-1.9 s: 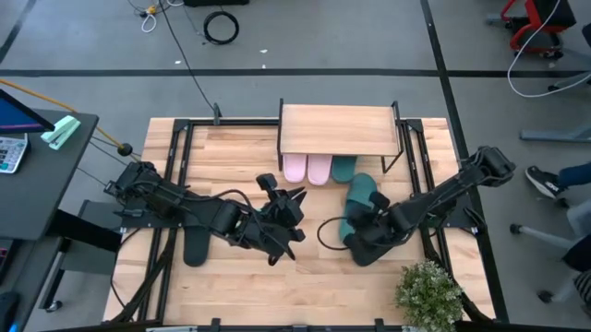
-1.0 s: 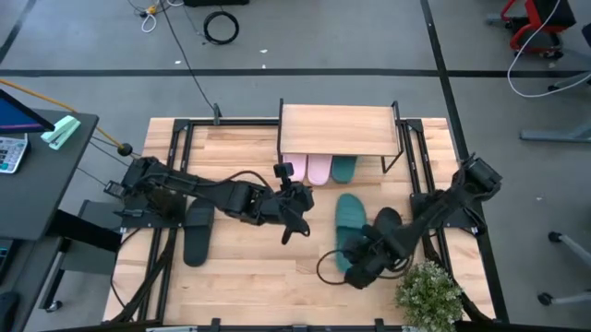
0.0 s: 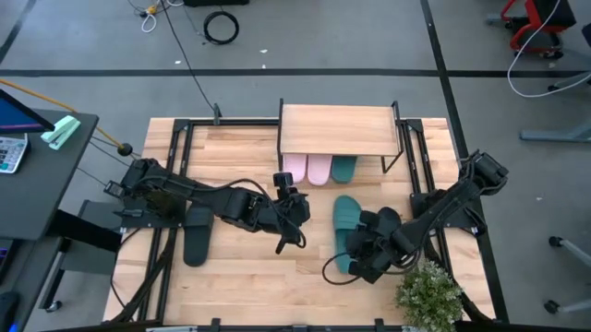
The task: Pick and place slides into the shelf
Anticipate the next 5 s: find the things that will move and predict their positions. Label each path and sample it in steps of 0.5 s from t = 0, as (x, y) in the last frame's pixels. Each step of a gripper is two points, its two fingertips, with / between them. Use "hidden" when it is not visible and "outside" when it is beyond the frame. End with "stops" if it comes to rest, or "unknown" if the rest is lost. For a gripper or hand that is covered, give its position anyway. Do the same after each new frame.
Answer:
teal slide sandal: (347, 234) (346, 234) (347, 231) (345, 230) (351, 192) (365, 164) (377, 141) (379, 134) (380, 127) stops
robot's right gripper: (343, 244)/(346, 234) (343, 233)/(346, 222) (349, 221)/(352, 211) (347, 215)/(348, 214) (355, 175)/(356, 174) (388, 132)/(388, 132) (382, 120)/(382, 120) (382, 112)/(382, 111) (377, 111)/(378, 108) stops

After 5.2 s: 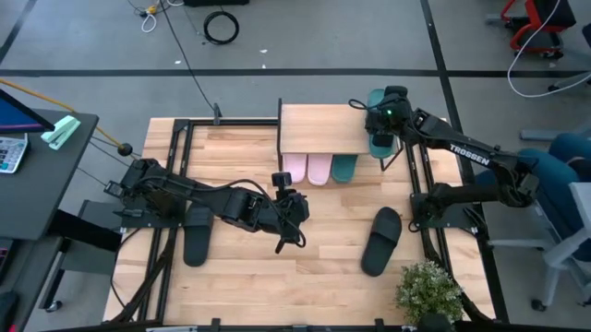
robot's left gripper: (306, 196)/(307, 204) (306, 196)/(307, 204) (306, 196)/(307, 204) (306, 196)/(307, 204) (306, 196)/(307, 204) (306, 197)/(307, 204) (304, 197)/(306, 205) (304, 197)/(306, 205) (304, 195)/(306, 203) (311, 202)/(310, 209) (334, 208)/(333, 214)
robot's right gripper: (377, 109)/(377, 108) (371, 111)/(371, 110) (380, 112)/(381, 111) (383, 114)/(387, 106) (383, 117)/(388, 108) (383, 113)/(388, 104) (382, 114)/(386, 105) (384, 123)/(389, 113) (383, 139)/(388, 129) (368, 191)/(372, 184) (357, 224)/(360, 215)

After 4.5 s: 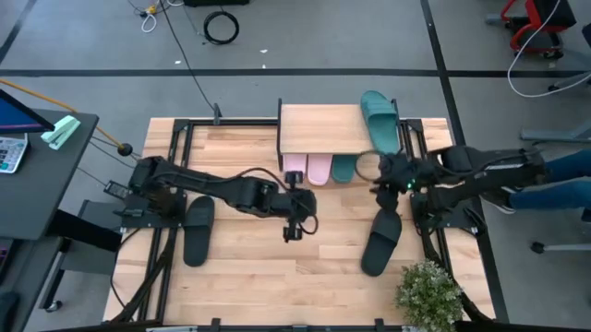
teal slide sandal: (344, 152) (344, 152) (344, 152) (344, 152) (344, 152) (344, 152) (344, 152) (344, 152) (344, 152) (345, 155) (344, 177)
robot's left gripper: (311, 202)/(310, 209) (334, 208)/(333, 214) (340, 186)/(338, 200) (345, 175)/(344, 190) (342, 173)/(342, 188) (343, 179)/(344, 191) (345, 196)/(345, 196) (346, 180)/(346, 180) (344, 176)/(344, 176) (341, 180)/(341, 180) (343, 204)/(343, 204)
robot's right gripper: (368, 191)/(372, 184) (357, 224)/(360, 215) (357, 226)/(361, 217) (357, 226)/(360, 217) (357, 226)/(360, 217) (357, 226)/(360, 217) (358, 229)/(361, 219) (358, 227)/(361, 217) (358, 227)/(361, 217) (358, 227)/(361, 217) (361, 235)/(363, 226)

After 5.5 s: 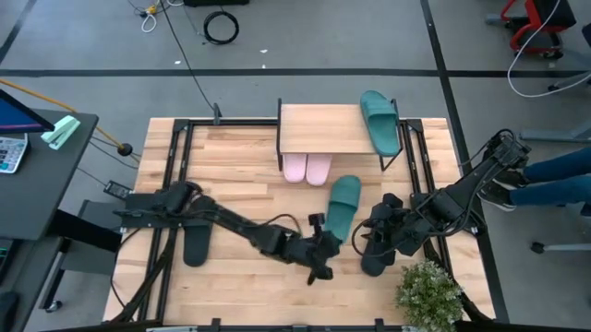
teal slide sandal: (342, 209) (341, 210) (340, 209) (338, 209) (340, 219) (358, 171) (359, 141) (356, 131) (349, 138) (348, 128) (354, 128)
robot's left gripper: (342, 240)/(342, 241) (330, 217)/(331, 229) (318, 223)/(317, 236) (304, 220)/(304, 231) (288, 216)/(288, 221) (285, 216)/(285, 218) (286, 213)/(286, 214) (282, 202)/(282, 202) (279, 196)/(279, 197) stops
robot's right gripper: (362, 237)/(364, 227) (347, 251)/(347, 239) (338, 211)/(342, 199) (341, 197)/(343, 194) (338, 204)/(338, 204) (358, 158)/(358, 157) (355, 124)/(355, 124) (353, 114)/(353, 113) (342, 128)/(342, 128) (345, 112)/(345, 112) (359, 112)/(359, 111)

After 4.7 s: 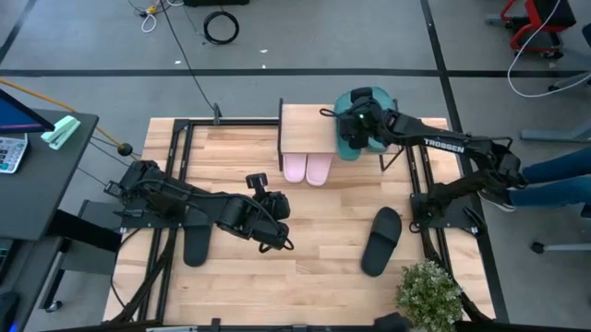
robot's left gripper: (278, 196)/(278, 197) (277, 196)/(278, 198) (277, 196)/(277, 197) (277, 197)/(277, 197) (277, 196)/(278, 197) (277, 196)/(278, 198) (278, 187)/(278, 187) (318, 152)/(318, 152) (330, 121)/(330, 121) (333, 121)/(333, 121) (334, 122)/(334, 122)
robot's right gripper: (347, 112)/(347, 111) (364, 116)/(364, 115) (360, 116)/(361, 109) (357, 115)/(360, 106) (355, 120)/(357, 110) (358, 120)/(361, 109) (351, 140)/(354, 134) (345, 174)/(345, 174) (352, 204)/(352, 204) stops

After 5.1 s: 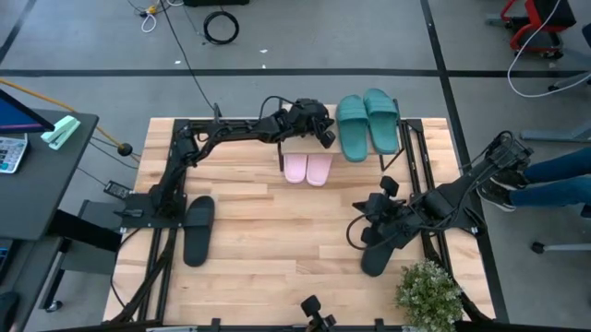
robot's left gripper: (333, 122)/(334, 122) (312, 114)/(312, 115) (295, 118)/(295, 118) (296, 121)/(296, 122) (291, 127)/(291, 128) (289, 129)/(289, 130) (289, 129)/(289, 130) (280, 152)/(281, 154) (273, 199)/(273, 200) (270, 211)/(270, 212) (266, 210)/(266, 212)
robot's right gripper: (353, 206)/(353, 206) (351, 191)/(351, 191) (327, 152)/(327, 152) (318, 132)/(318, 132) (339, 128)/(339, 128) (344, 127)/(344, 127) (338, 127)/(339, 126) (345, 198)/(345, 197) (339, 246)/(339, 245) (341, 246)/(341, 244) (365, 248)/(368, 238)

